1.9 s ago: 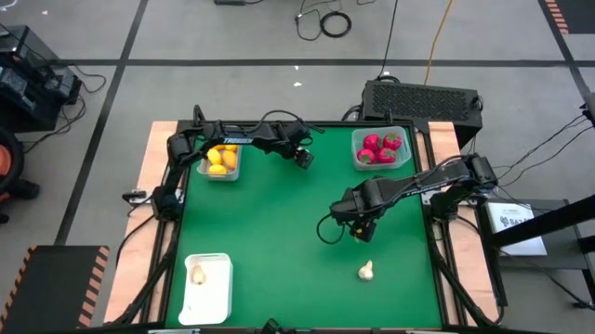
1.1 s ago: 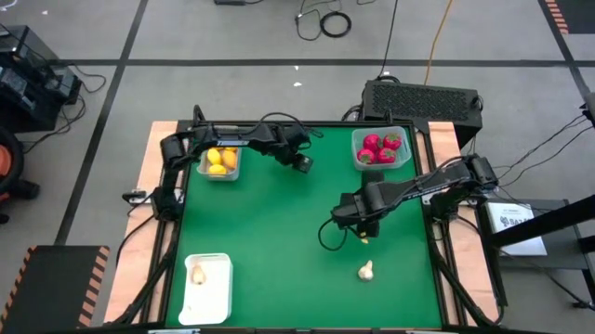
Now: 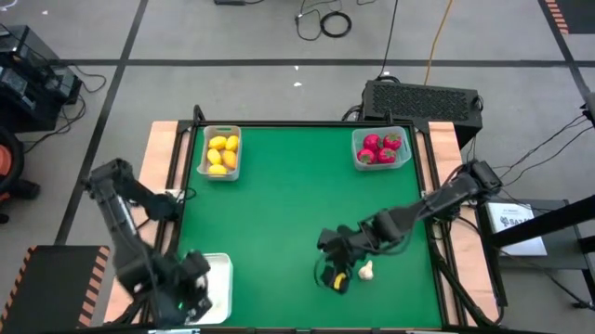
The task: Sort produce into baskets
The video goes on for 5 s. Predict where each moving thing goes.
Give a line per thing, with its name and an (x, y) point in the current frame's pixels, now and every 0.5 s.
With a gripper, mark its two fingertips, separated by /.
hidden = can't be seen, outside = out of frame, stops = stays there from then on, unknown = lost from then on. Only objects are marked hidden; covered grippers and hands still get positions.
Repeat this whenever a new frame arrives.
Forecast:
robot's left gripper: (201, 284)/(208, 294) (201, 281)/(208, 293) (205, 274)/(216, 291) (273, 269)/(280, 289) (345, 253)/(350, 273) (372, 255)/(373, 275) (370, 257)/(371, 277) (373, 261)/(373, 280) (369, 263)/(368, 282) stops
robot's right gripper: (321, 276)/(326, 260) (320, 293)/(326, 278) (328, 306)/(332, 290) (354, 322)/(356, 305) (378, 297)/(383, 280) (395, 267)/(404, 250) (385, 254)/(392, 236) stops

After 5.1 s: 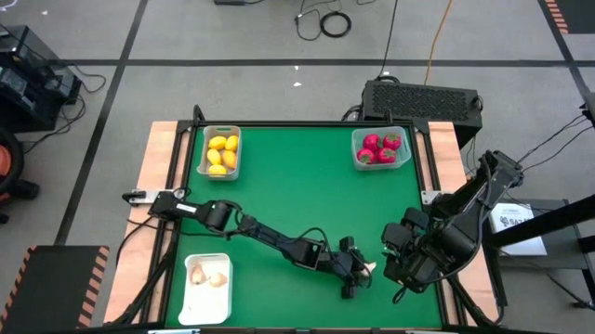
pale garlic bulb: (367, 269) hidden hidden hidden hidden hidden (220, 298) stops
robot's left gripper: (369, 265)/(370, 278) (346, 266)/(347, 279) (257, 269)/(259, 283) (222, 284)/(224, 298) (211, 291)/(212, 307) (212, 286)/(215, 307) (282, 277)/(285, 298) (327, 232)/(328, 252) (306, 169)/(308, 182) (288, 148)/(288, 154) (244, 149)/(244, 150)
robot's right gripper: (384, 252)/(391, 234) (383, 256)/(390, 237) (369, 261)/(375, 242) (360, 260)/(365, 241) (356, 261)/(360, 242) (356, 261)/(360, 242) (349, 256)/(354, 237) (341, 237)/(347, 219) (316, 203)/(317, 183) (312, 158)/(314, 145) (316, 146)/(316, 145)

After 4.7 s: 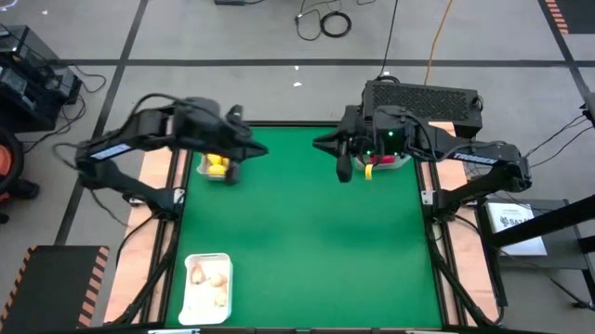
robot's left gripper: (269, 149)/(269, 152) (232, 149)/(232, 150) (221, 158)/(221, 158) (222, 167)/(222, 167) (226, 174)/(226, 175) (227, 177)/(228, 177) (227, 177)/(228, 177) (231, 183)/(231, 183) stops
robot's right gripper: (312, 145)/(313, 142) (327, 144)/(328, 144) (340, 159)/(340, 159) (353, 173)/(353, 173) (359, 185)/(359, 185) (360, 189)/(360, 189) (366, 191)/(366, 191) stops

